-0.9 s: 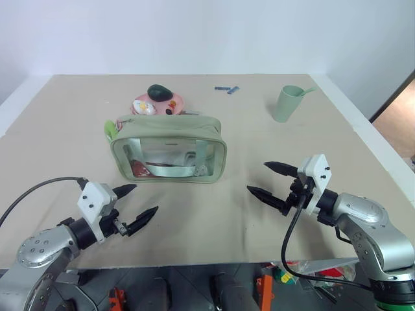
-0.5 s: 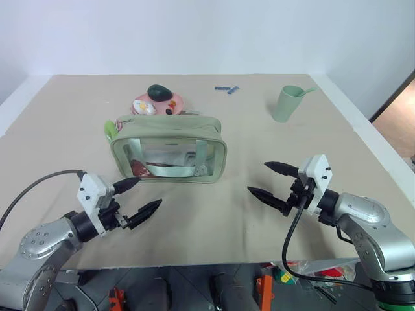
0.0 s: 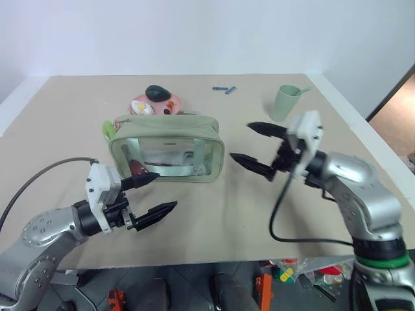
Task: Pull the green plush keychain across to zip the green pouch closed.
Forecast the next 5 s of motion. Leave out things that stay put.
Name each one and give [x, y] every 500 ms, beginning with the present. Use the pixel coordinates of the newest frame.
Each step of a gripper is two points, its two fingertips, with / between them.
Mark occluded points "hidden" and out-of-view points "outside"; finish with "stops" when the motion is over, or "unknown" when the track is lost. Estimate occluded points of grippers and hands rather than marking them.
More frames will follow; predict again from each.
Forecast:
green pouch with clear window: [169, 148] [169, 148] [170, 147] [217, 149] [227, 149] [223, 149] stops
green plush ring keychain: [112, 132] [112, 132] [113, 133] [156, 140] [167, 141] [164, 141] [163, 141] [169, 130] [196, 103] [205, 115] [201, 117]
left gripper: [160, 175]/[178, 202] [161, 172]/[180, 198] [165, 172]/[183, 197] [168, 172]/[187, 198] [144, 151]/[167, 168] [144, 139]/[165, 144] [156, 140]/[163, 141] [165, 128]/[168, 130] [190, 98]/[193, 100] [199, 114]/[204, 116] [170, 119]/[185, 137]
right gripper: [246, 124]/[230, 154] [222, 133]/[215, 148] [222, 138]/[217, 145] [270, 142]/[266, 147] [280, 142]/[275, 147] [277, 140]/[272, 145] stops

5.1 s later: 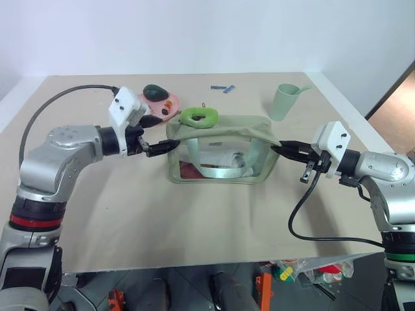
green pouch with clear window: [222, 149] [221, 148] [223, 149] [227, 149] [229, 149] [230, 148] stops
green plush ring keychain: [199, 117] [197, 117] [196, 121] [199, 121] [199, 119] [201, 114] [221, 108] [245, 108] [276, 111] [305, 121] hidden
left gripper: [163, 120]/[180, 142] [171, 138]/[184, 150] [180, 142]/[182, 143] [183, 142]/[185, 144] [184, 142]/[187, 143] [186, 141]/[188, 143] stops
right gripper: [276, 142]/[271, 147] [273, 141]/[268, 146] [278, 130]/[265, 159] [219, 107]/[208, 143] [204, 110]/[198, 133] [204, 114]/[200, 123] [225, 108]/[222, 114] [251, 107]/[248, 113] [283, 110]/[281, 116] [313, 121]/[310, 125] [287, 152]/[285, 155]

